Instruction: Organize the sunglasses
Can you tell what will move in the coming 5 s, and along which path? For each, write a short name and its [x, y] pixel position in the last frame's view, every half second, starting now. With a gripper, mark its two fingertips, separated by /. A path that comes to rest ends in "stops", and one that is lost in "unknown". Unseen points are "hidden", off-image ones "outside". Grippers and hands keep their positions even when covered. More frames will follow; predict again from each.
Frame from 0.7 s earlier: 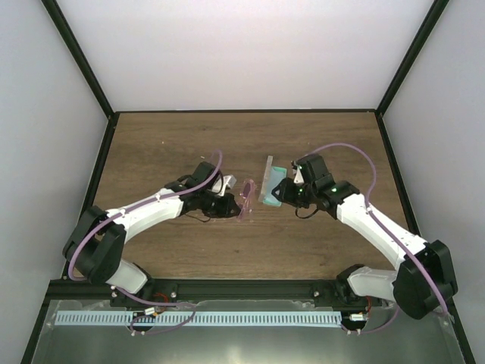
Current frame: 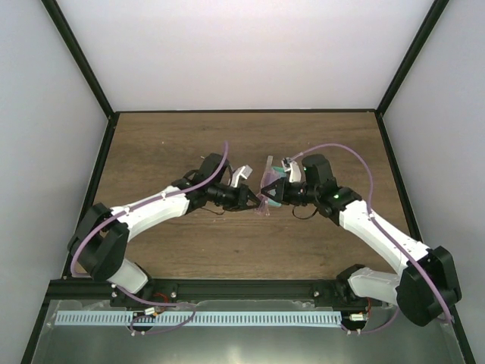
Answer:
pink sunglasses: [266, 193] [265, 188] [267, 180] [269, 174] [273, 171] [279, 170] [278, 174] [277, 179] [276, 184] stops
left gripper: [260, 205]/[261, 202] [260, 201]/[261, 198] [262, 194]/[263, 191] [264, 189]/[265, 186] [264, 187]/[265, 184] [261, 189]/[262, 186] [254, 187]/[255, 184] [247, 184]/[247, 182] [240, 182]/[240, 179] [248, 174]/[248, 171] [255, 171]/[254, 167]
right gripper: [262, 193]/[261, 190] [261, 165]/[261, 162] [264, 157]/[264, 154] [266, 173]/[265, 170] [270, 177]/[269, 174] [276, 176]/[275, 173] [275, 179]/[274, 176] [274, 183]/[273, 180] [273, 187]/[271, 184] [274, 189]/[272, 185] [279, 190]/[278, 185]

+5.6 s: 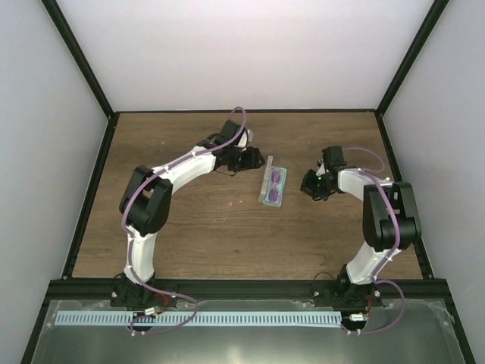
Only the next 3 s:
left gripper: [264, 164]/[264, 160] [258, 170]/[258, 167] [273, 175]/[272, 171] [275, 183]/[274, 179] [260, 167]/[258, 156] [207, 170]/[204, 150] [173, 193]/[163, 172]
right gripper: [302, 191]/[301, 187] [291, 188]/[291, 185] [284, 189]/[284, 186] [281, 186]/[281, 183] [292, 178]/[291, 171] [319, 192]/[325, 174] [317, 193]/[323, 172]

